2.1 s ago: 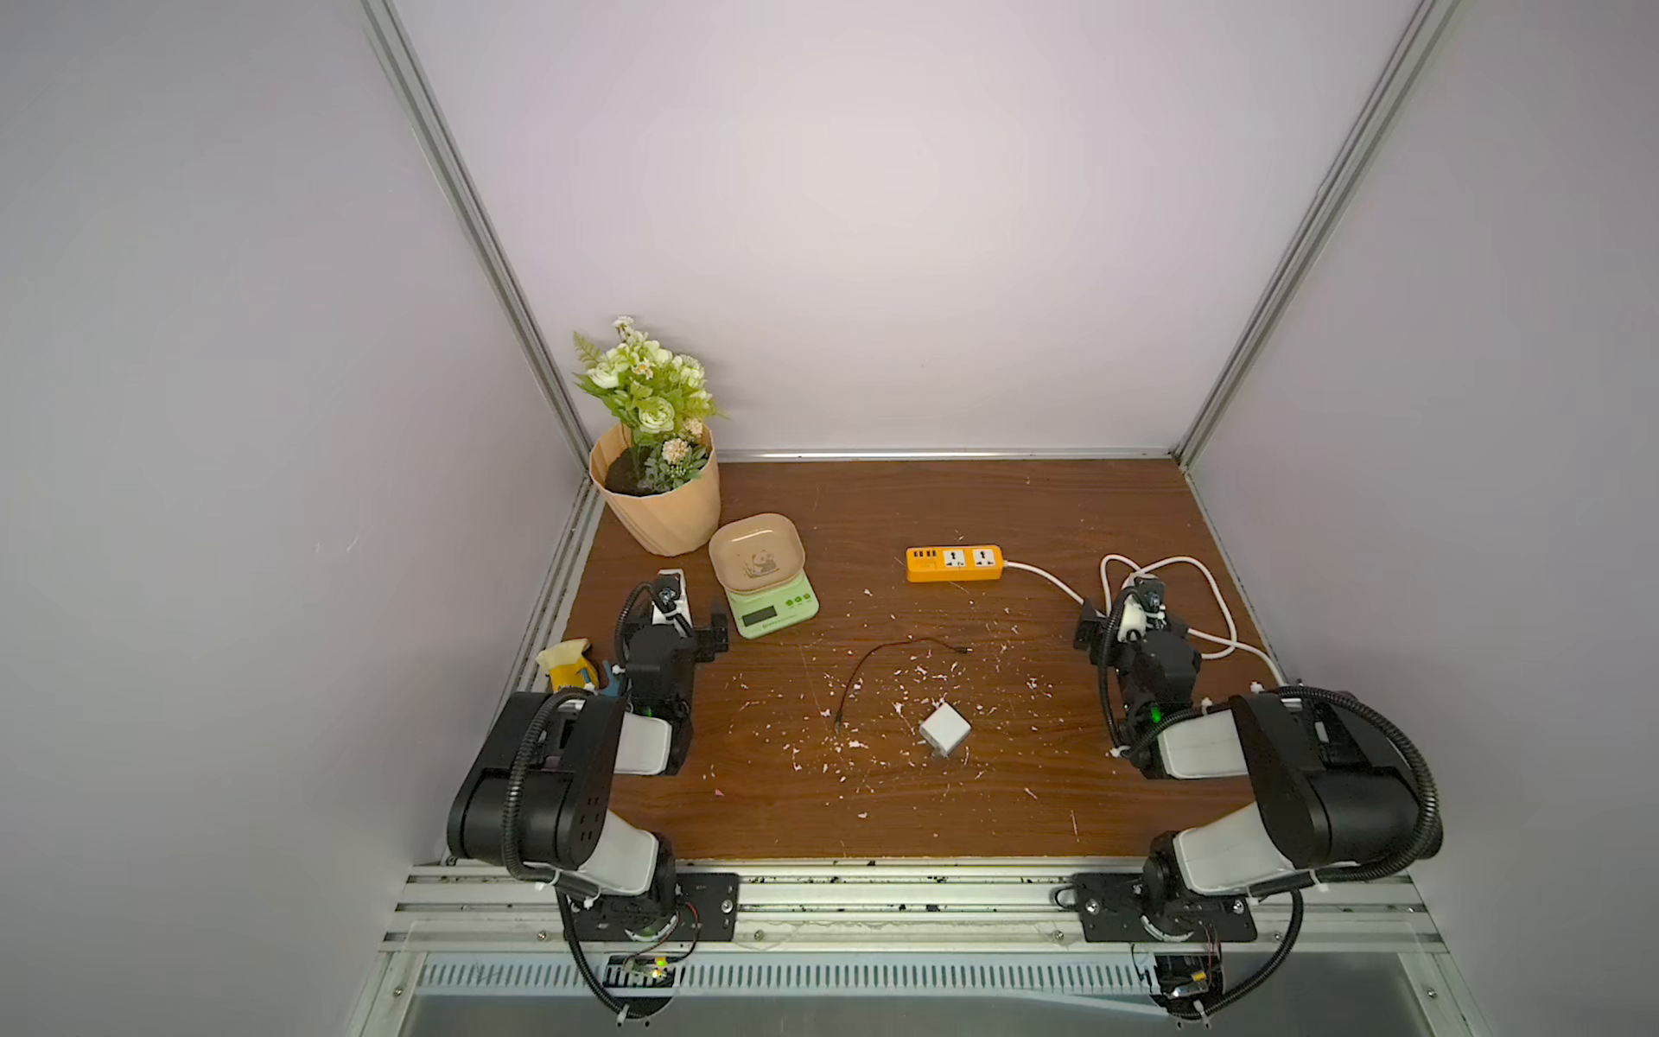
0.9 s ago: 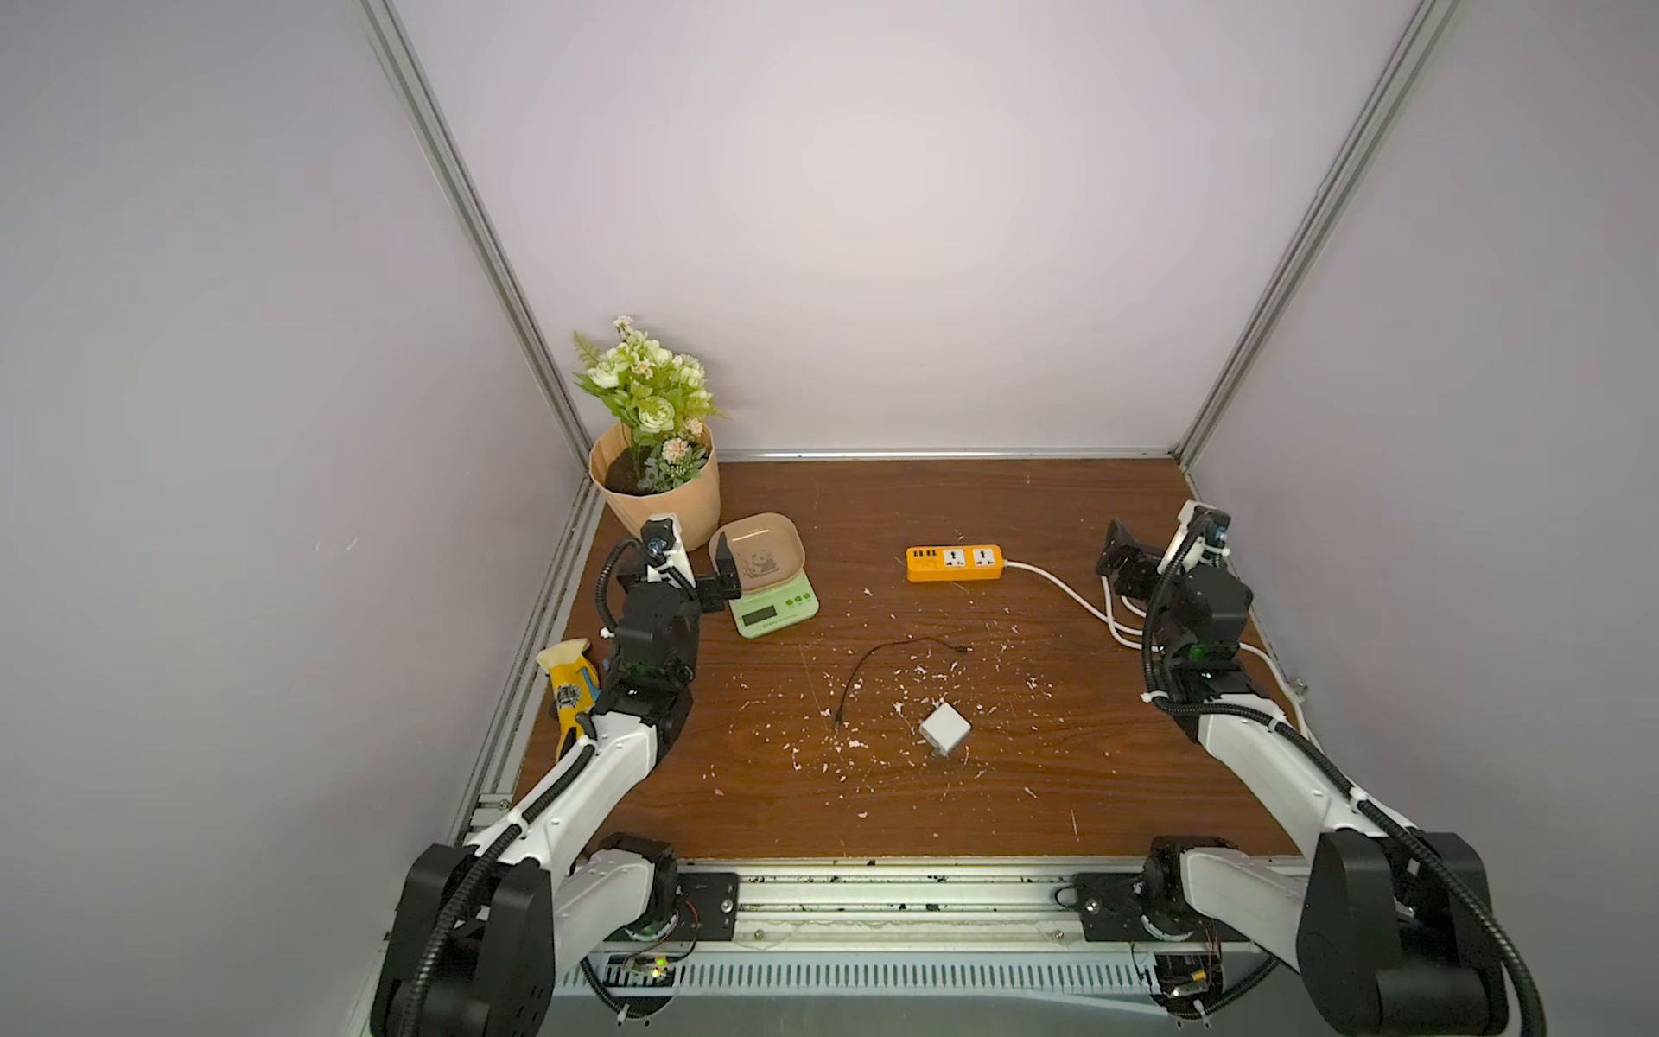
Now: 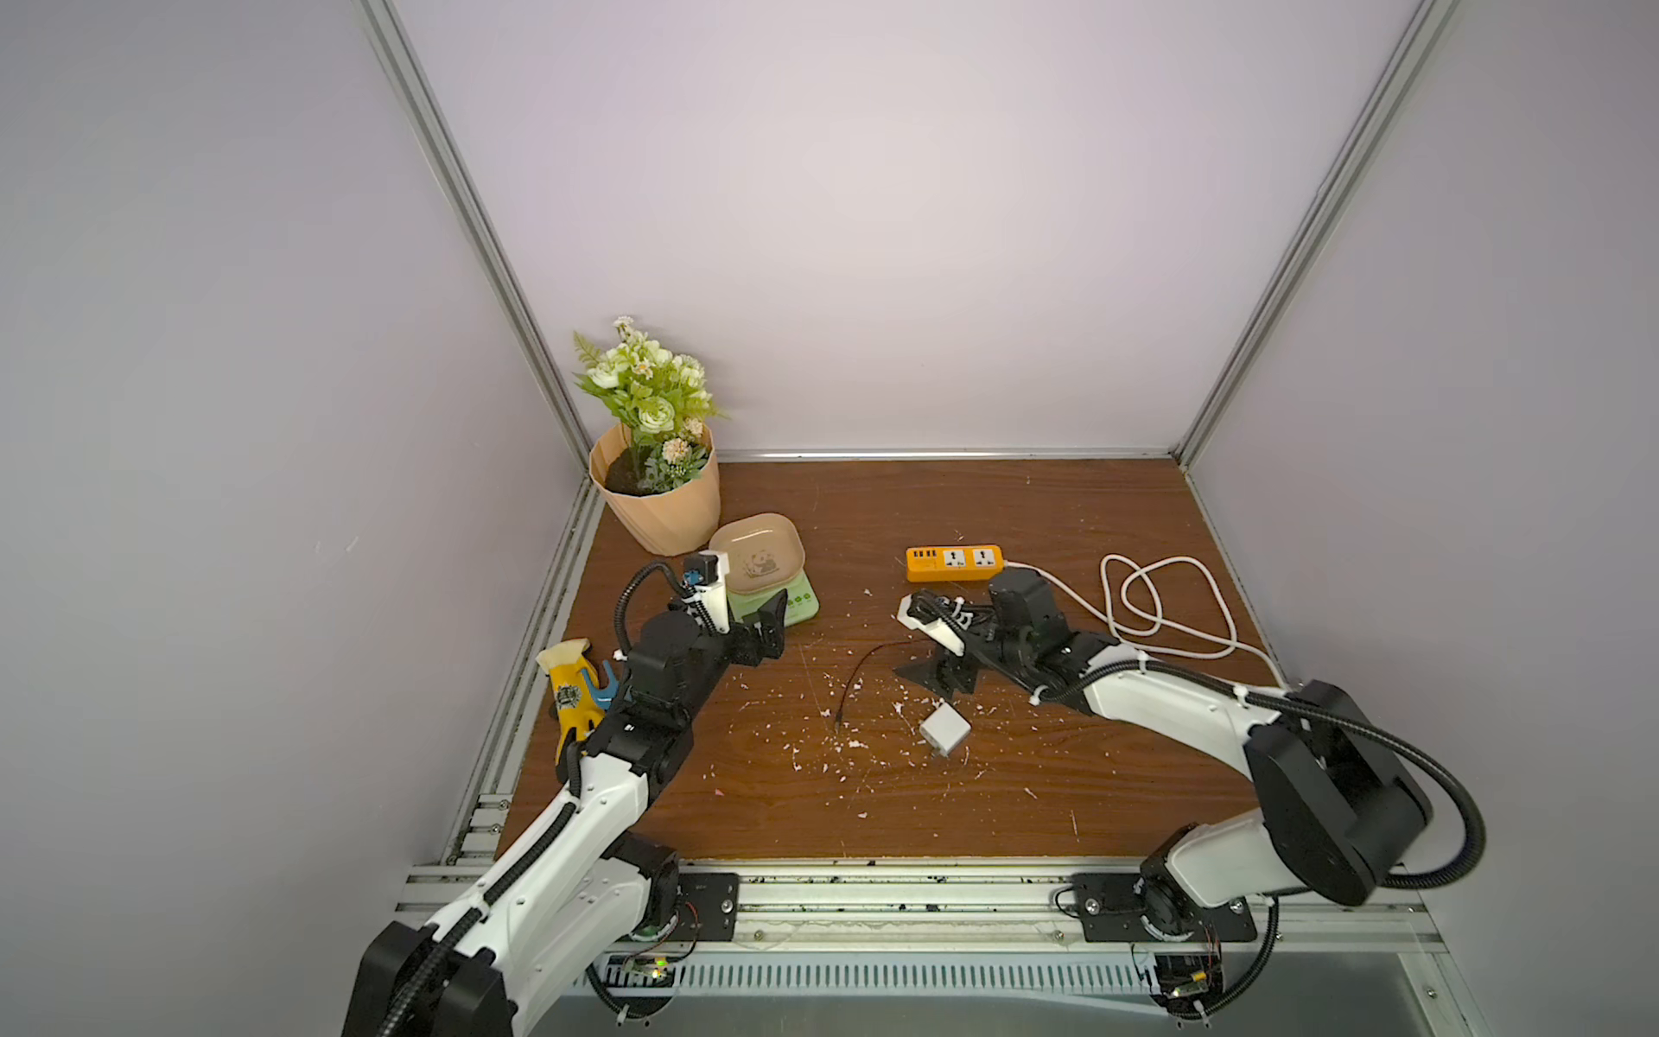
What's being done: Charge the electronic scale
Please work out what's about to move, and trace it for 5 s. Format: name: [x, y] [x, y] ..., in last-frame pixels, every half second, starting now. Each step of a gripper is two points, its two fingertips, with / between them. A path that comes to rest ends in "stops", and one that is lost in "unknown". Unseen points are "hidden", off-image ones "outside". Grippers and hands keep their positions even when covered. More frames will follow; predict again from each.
black USB cable: [889, 646] [889, 646] [889, 646] [881, 648] [879, 647] [873, 649] [877, 647] [916, 629] [943, 625] stops
robot's left gripper: [722, 584]/[783, 592] [713, 588]/[776, 596] [710, 587]/[774, 595] [709, 586]/[772, 594] [709, 587]/[772, 594] [709, 587]/[772, 594] [709, 587]/[772, 594] [748, 585]/[804, 595] [850, 587]/[879, 613] [866, 600]/[880, 616] [875, 619]/[884, 634]
robot's right gripper: [897, 665]/[909, 618] [855, 678]/[851, 633] [851, 679]/[846, 641] [848, 663]/[848, 663] [851, 653]/[849, 627] [847, 680]/[842, 649] [843, 660]/[843, 660] [888, 614]/[888, 613] [925, 611]/[925, 610] [935, 614]/[935, 614] [939, 614]/[940, 613]

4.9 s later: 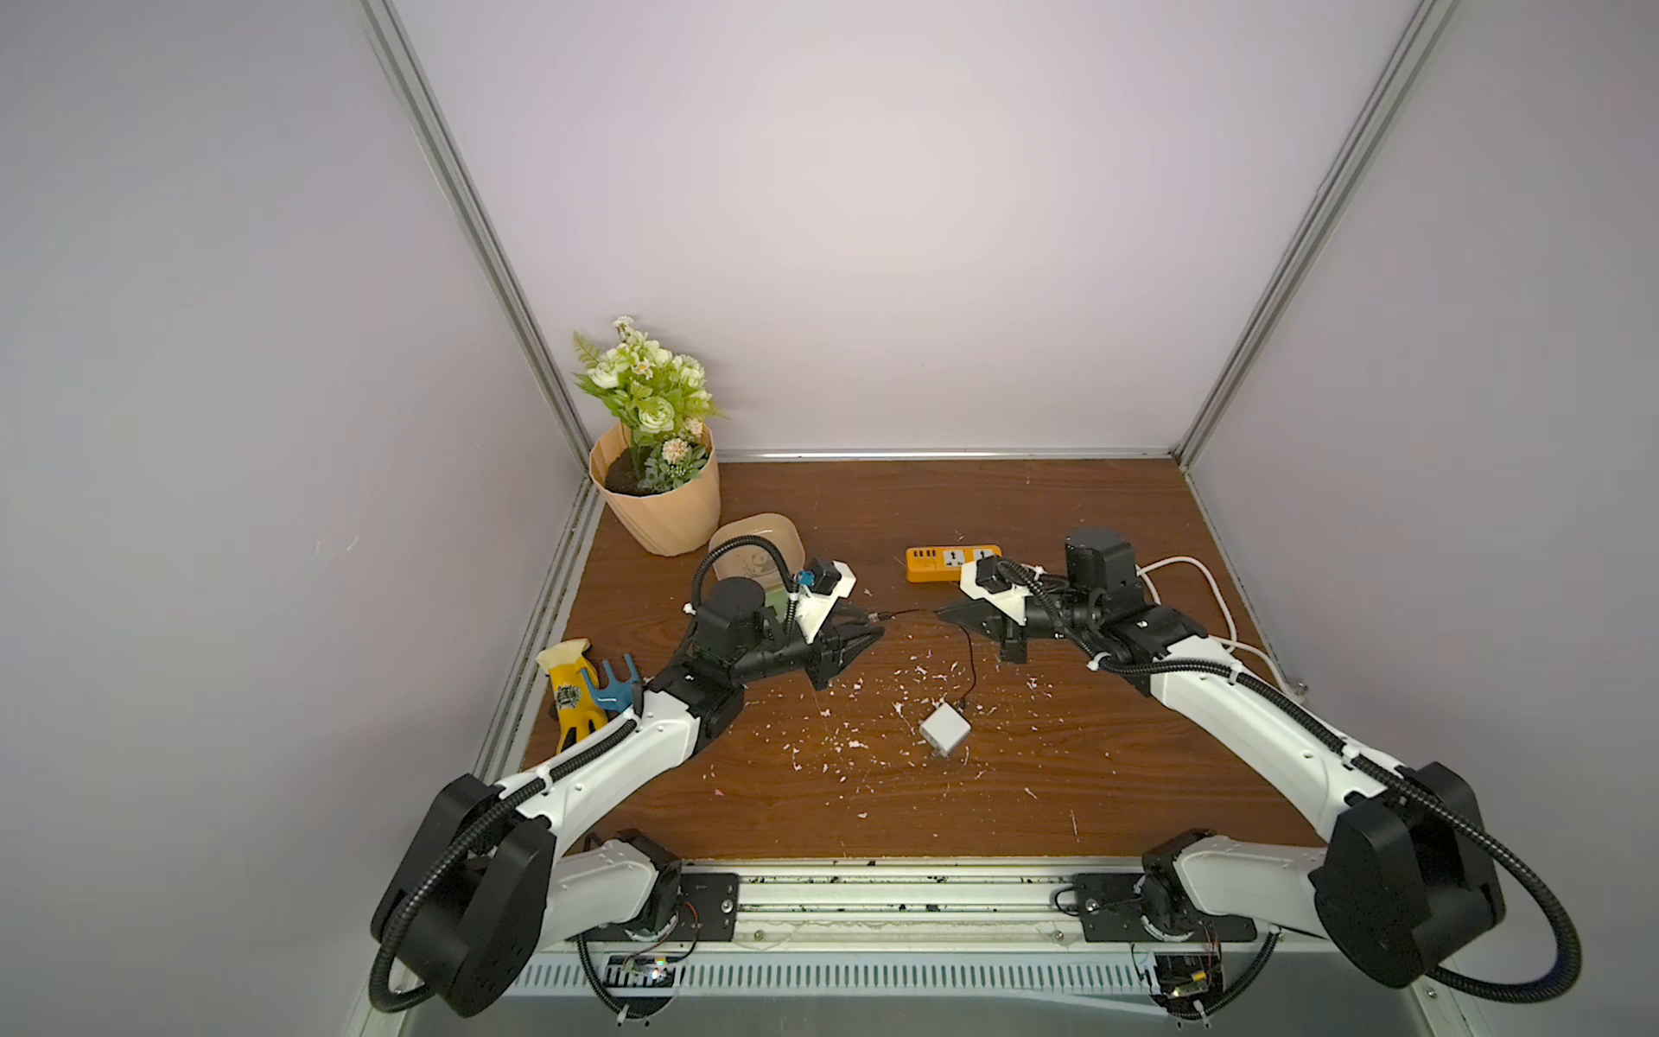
black USB cable: [951, 622] [957, 625] [954, 627] [961, 636] [975, 636] [976, 641] [978, 644] [979, 647] [1010, 654] [1053, 670] [1065, 705]
robot's left gripper: [874, 617]/[883, 632] [880, 626]/[884, 632] [886, 632]/[888, 635] [905, 629]/[907, 633] [911, 630]/[912, 634] [915, 631]/[916, 634] [915, 630]/[916, 634] [915, 627]/[917, 635] [876, 588]/[906, 639] [903, 643]/[935, 691] [930, 683]/[968, 738]
robot's right gripper: [939, 614]/[939, 614] [941, 615]/[941, 614] [942, 628]/[943, 607] [930, 647]/[928, 621] [926, 641]/[924, 621] [923, 631]/[922, 620] [923, 632]/[922, 620] [924, 628]/[924, 626] [956, 596]/[956, 594] [1006, 612]/[1007, 611] [1031, 631]/[1033, 631]

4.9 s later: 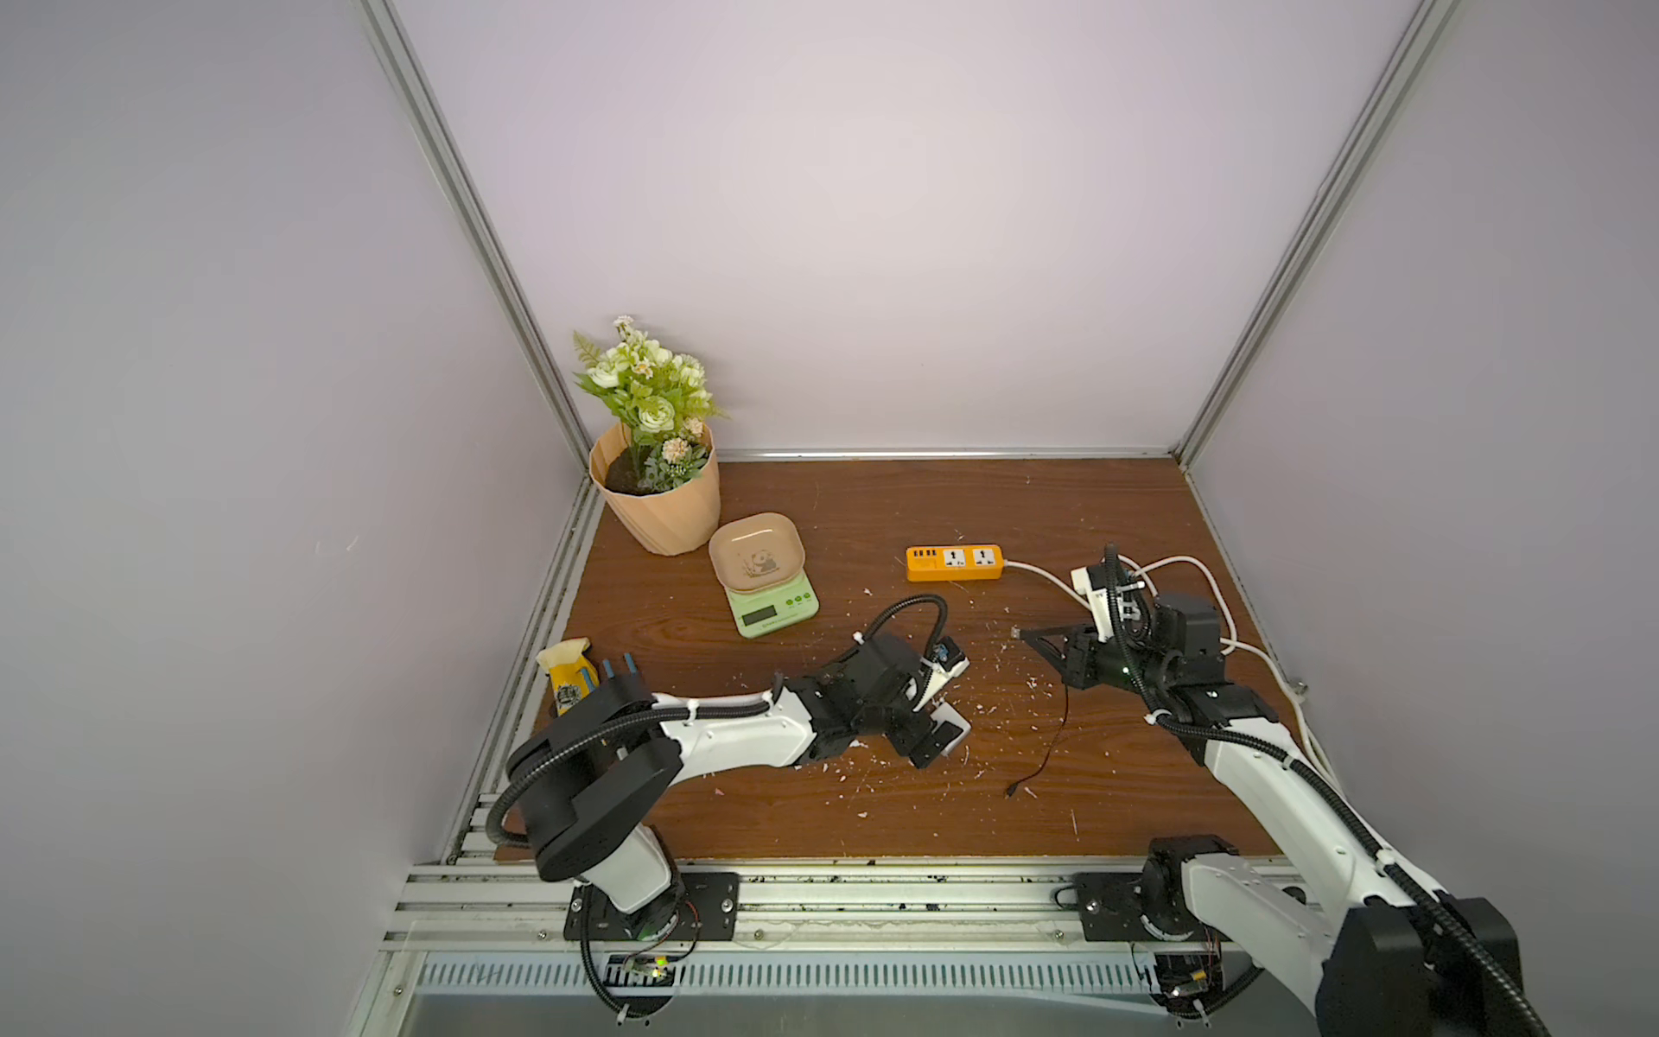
black USB cable: [1065, 705] [1065, 705] [1043, 688] [1021, 670] [1002, 656] [999, 656] [1000, 654] [999, 647] [996, 637] stops
white charger adapter: [946, 728] [946, 728] [933, 689] [920, 649] [909, 617] [908, 617] [907, 617] [909, 613] [910, 606] [912, 600] [914, 592]
robot's left gripper: [922, 680]/[960, 734] [929, 698]/[959, 743] [919, 660]/[939, 692] [897, 601]/[914, 637] [909, 598]/[924, 635] [908, 597]/[923, 634] [907, 598]/[922, 635] [911, 595]/[924, 633] [913, 591]/[926, 629] [917, 582]/[932, 619] [921, 574]/[939, 611]
robot's right gripper: [1029, 632]/[1030, 632] [1031, 636]/[1031, 635] [1003, 640]/[1004, 640] [960, 616]/[960, 615] [947, 611]/[947, 610] [941, 613]/[942, 613] [940, 610]/[940, 609] [937, 611]/[937, 610] [927, 614]/[934, 605] [930, 609]/[947, 589] [926, 604]/[937, 588]

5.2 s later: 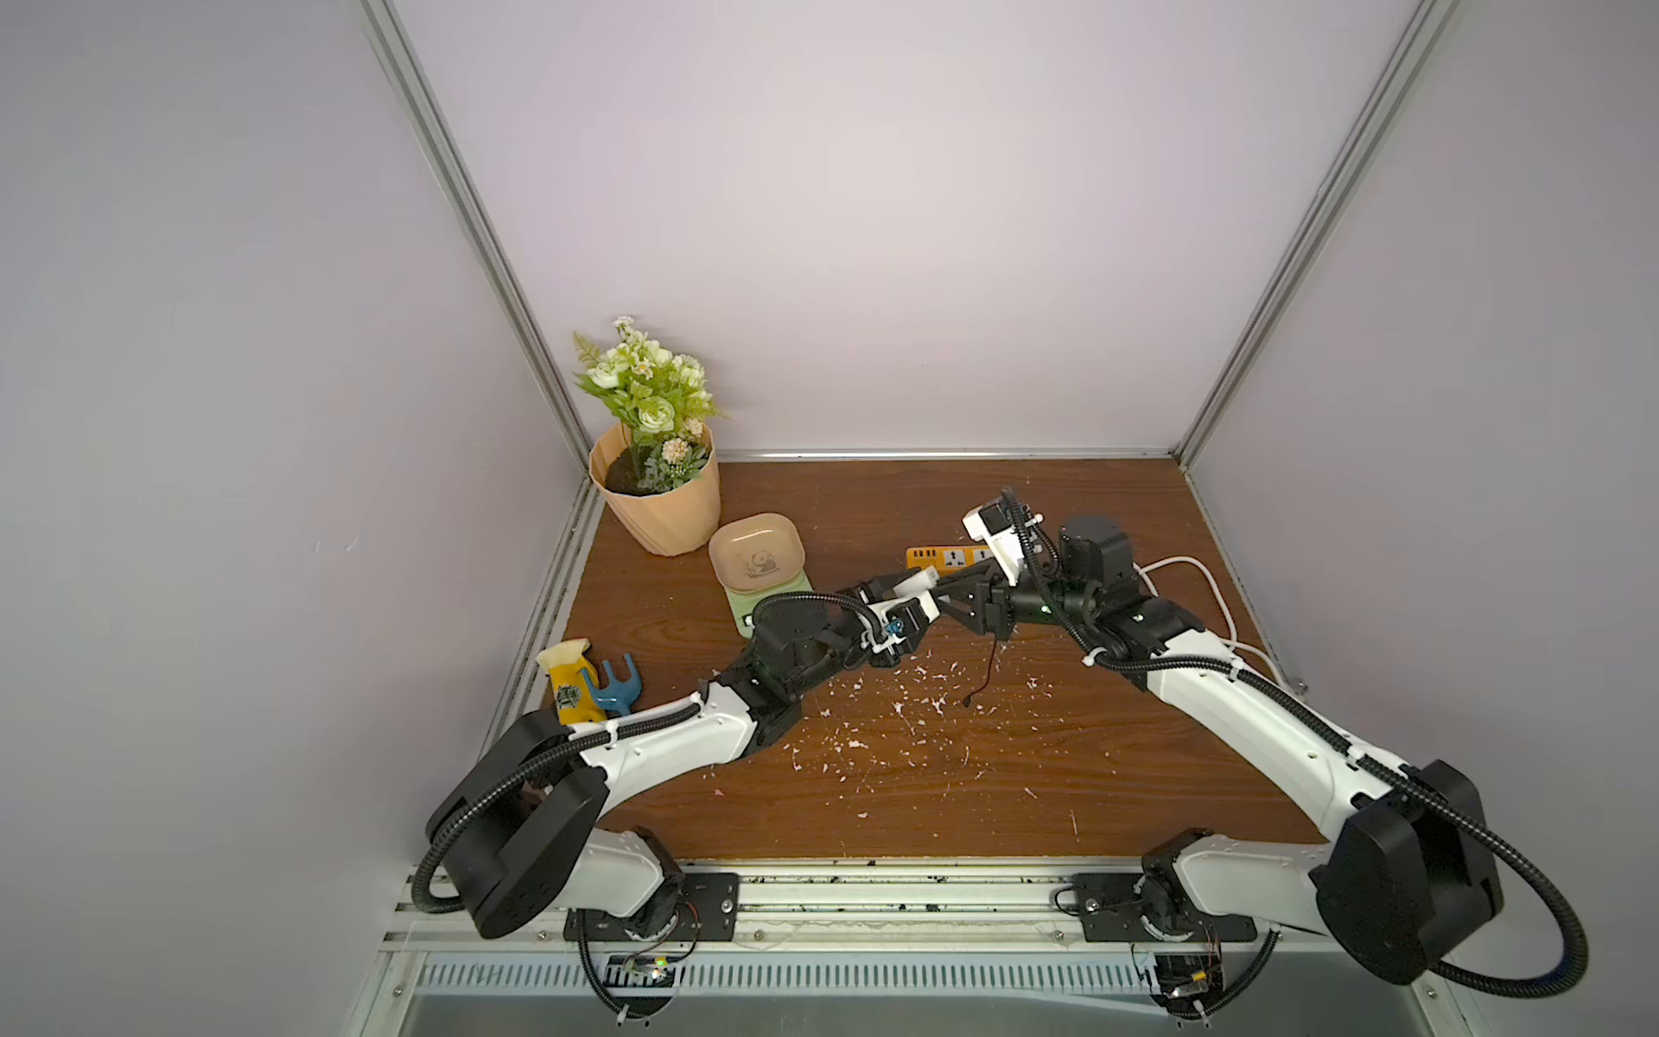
black USB cable: [990, 630] [979, 630] [994, 613] [1006, 591] [990, 590] stops
white charger adapter: [915, 588] [915, 586] [934, 563] [963, 549] hidden hidden hidden hidden hidden hidden hidden
robot's left gripper: [920, 572]/[939, 608] [919, 570]/[937, 606] [911, 557]/[942, 611] [873, 552]/[916, 605] [860, 565]/[904, 617] stops
robot's right gripper: [926, 599]/[934, 587] [921, 599]/[927, 590] [932, 583]/[943, 575] [966, 534]/[983, 533] [944, 524]/[961, 523] [948, 534]/[965, 534] stops

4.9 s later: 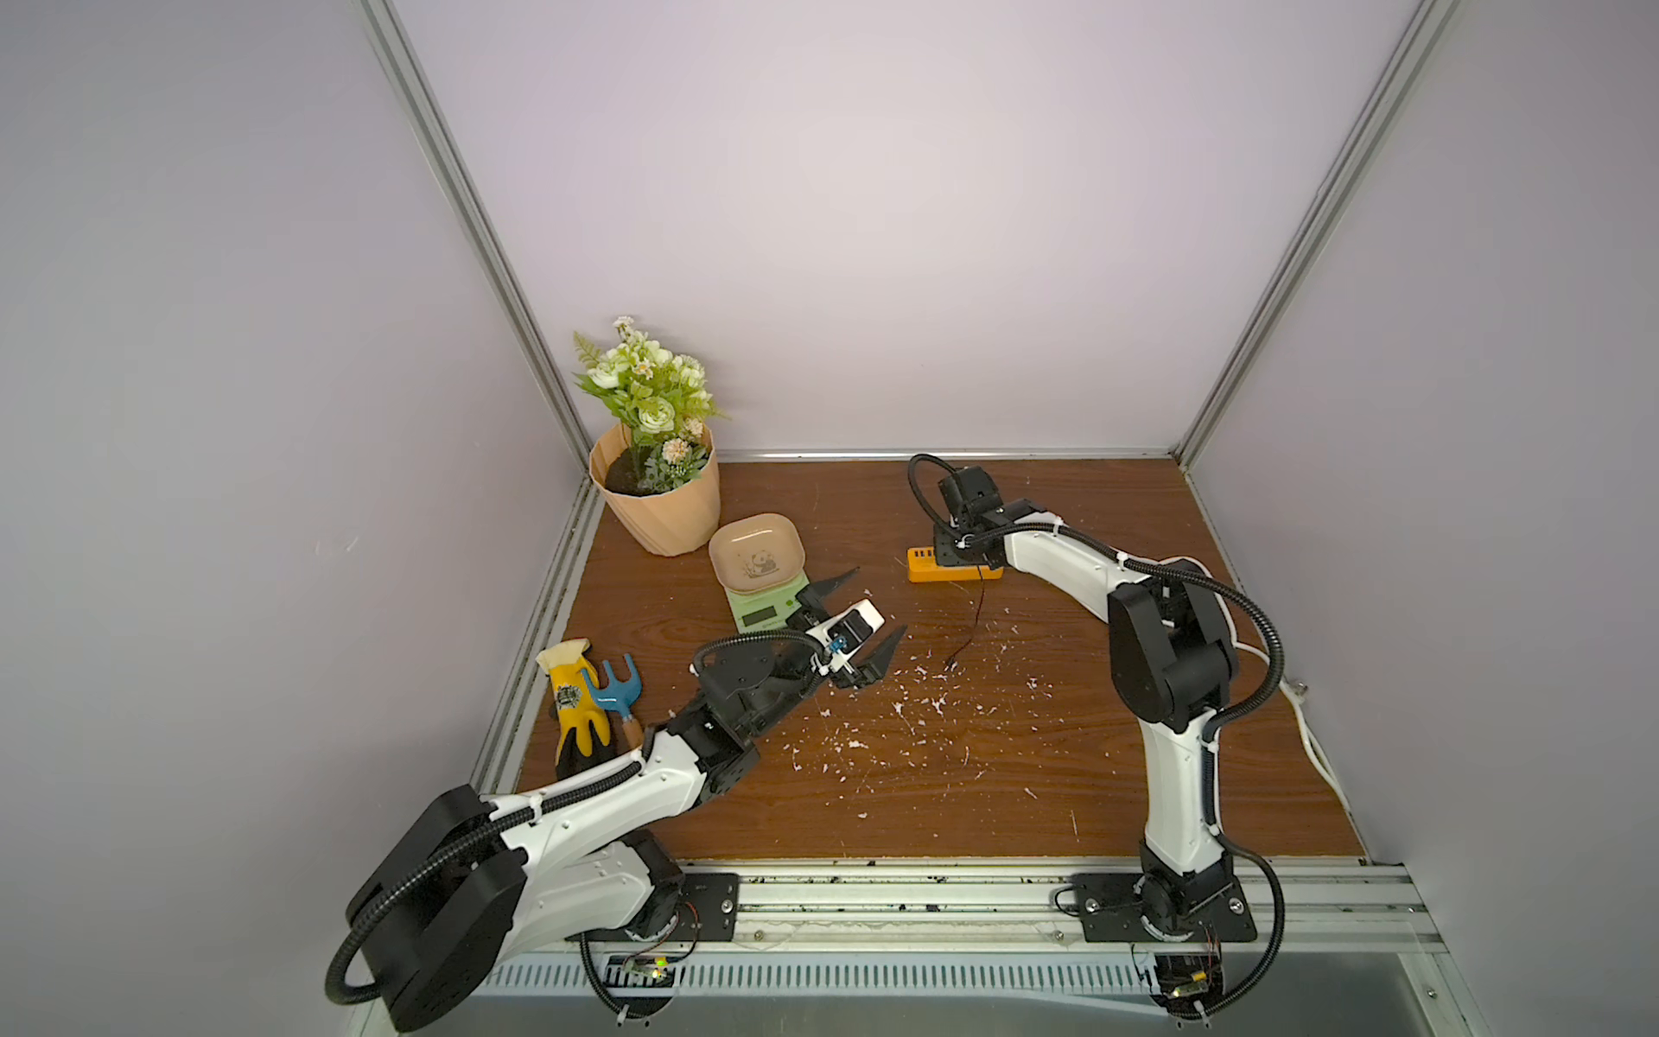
black USB cable: [982, 591] [985, 588] [985, 586] [983, 584] [982, 581] [976, 567] [968, 555] stops
robot's left gripper: [859, 570]/[902, 624] [859, 570]/[902, 625] [855, 573]/[900, 627] [866, 576]/[915, 611] [868, 591]/[916, 617] [866, 592]/[915, 617] [861, 585]/[898, 590] [887, 587]/[908, 577] [904, 581]/[918, 571] stops
robot's right gripper: [951, 541]/[968, 540] [944, 537]/[973, 535] [968, 552]/[1006, 550] [975, 627]/[1002, 629] [953, 626]/[972, 630] [947, 614]/[948, 614] [932, 563]/[933, 563] stops

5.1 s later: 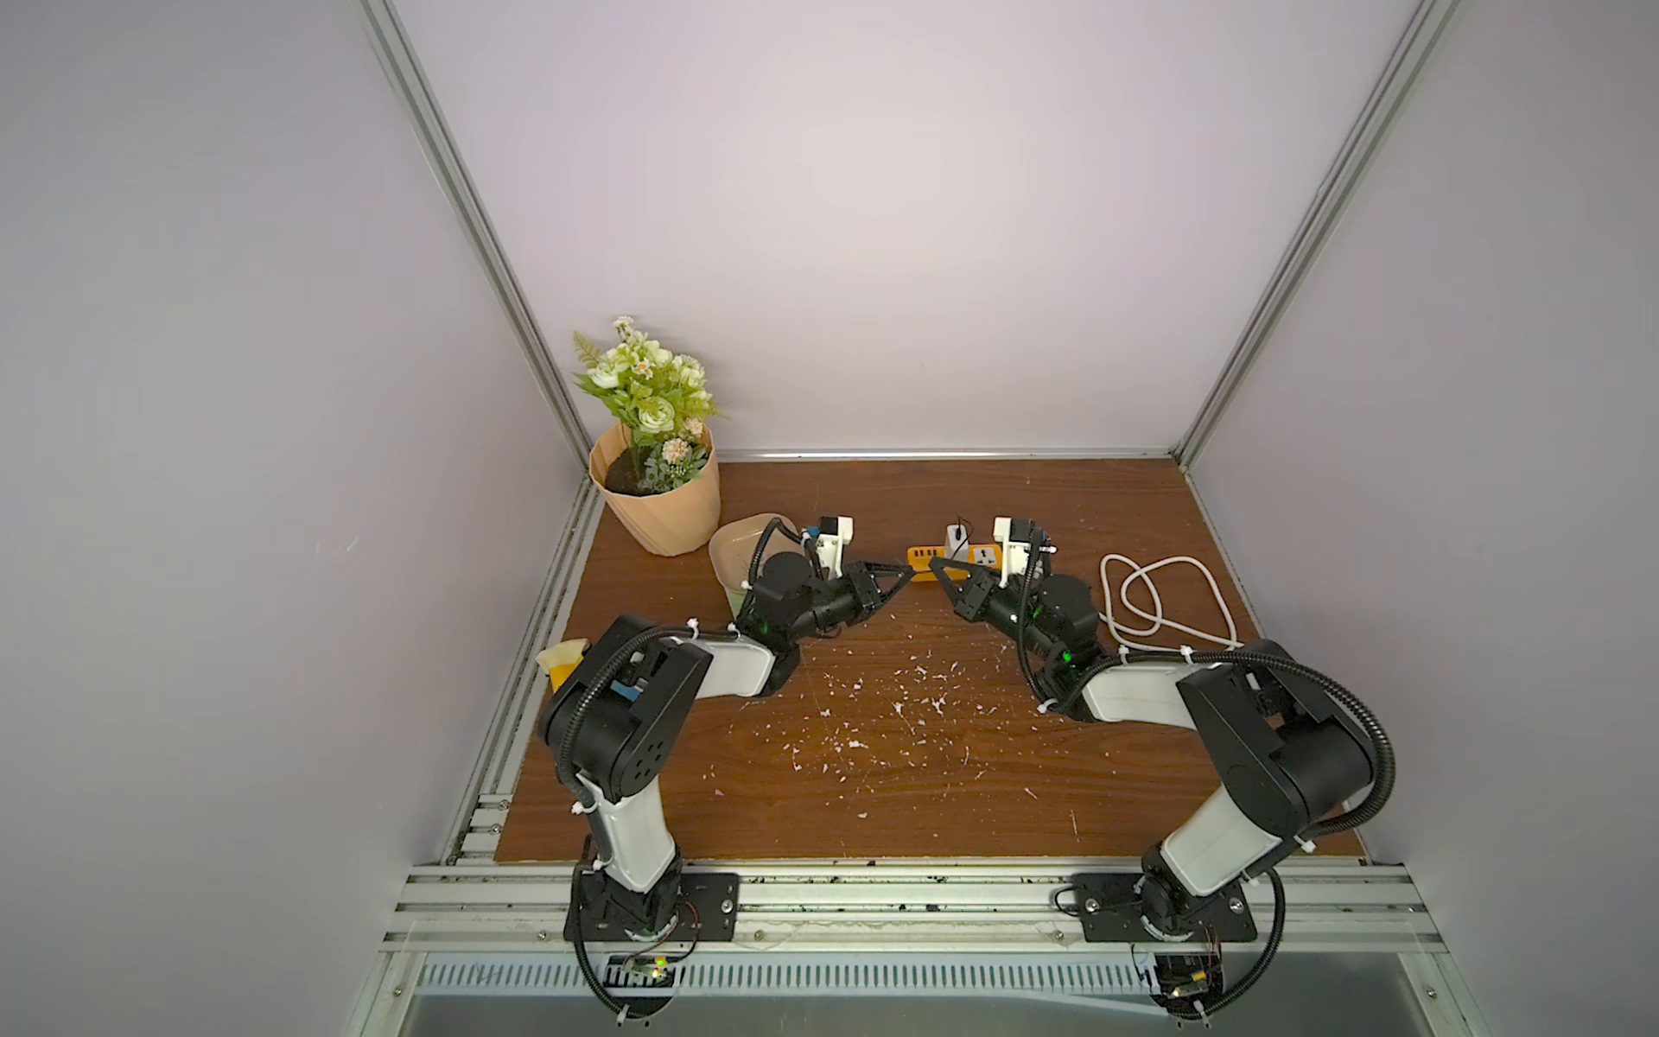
robot's left gripper: [911, 575]/[914, 572] [911, 573]/[913, 571] [927, 553]/[929, 553] [937, 549]/[939, 551] [941, 552]/[943, 555] [945, 554]/[946, 557] [946, 554]/[948, 557] [942, 536]/[956, 561] [939, 530]/[952, 549] [942, 558]/[948, 567] [946, 561]/[948, 564]
robot's right gripper: [931, 561]/[932, 561] [946, 580]/[956, 579] [982, 571]/[990, 564] [955, 552]/[958, 540] [951, 565]/[953, 551] stops

